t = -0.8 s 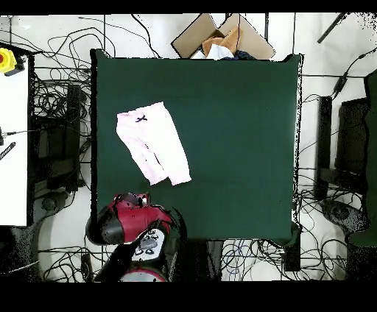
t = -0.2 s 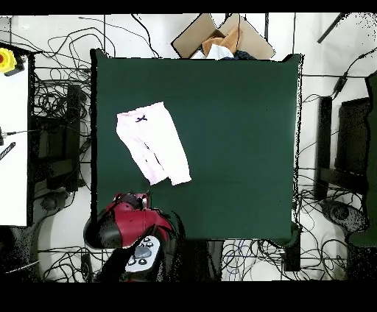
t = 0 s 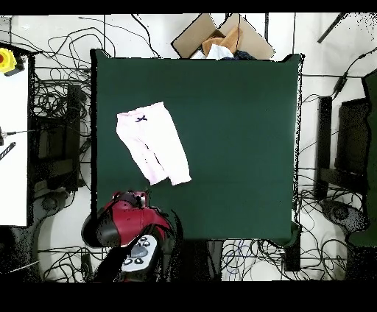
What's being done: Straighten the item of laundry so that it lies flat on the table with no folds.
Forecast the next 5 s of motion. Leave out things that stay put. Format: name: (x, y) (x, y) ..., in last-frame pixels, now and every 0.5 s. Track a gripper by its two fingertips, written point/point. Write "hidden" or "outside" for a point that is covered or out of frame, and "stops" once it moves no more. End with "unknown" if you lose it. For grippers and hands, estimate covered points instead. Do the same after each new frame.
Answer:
gripper: (135, 190)/(145, 190) (134, 177)/(144, 177) (137, 166)/(147, 166) (140, 165)/(150, 165) (141, 164)/(150, 163) (141, 161)/(151, 161) (148, 160)/(158, 161) (148, 170)/(157, 170) (142, 178)/(152, 178) (136, 182)/(146, 182) (134, 184)/(143, 184)

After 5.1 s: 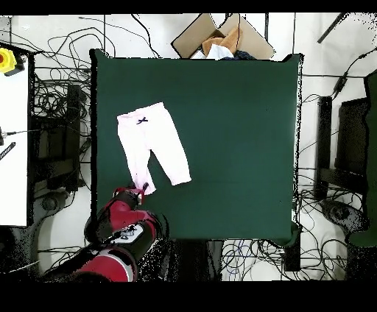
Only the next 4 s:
gripper: (134, 184)/(143, 185) (137, 185)/(146, 185) (142, 184)/(151, 184) (143, 183)/(152, 184) (144, 182)/(153, 183) (142, 177)/(152, 178) (137, 173)/(147, 174) (144, 175)/(154, 176) (172, 188)/(183, 189)

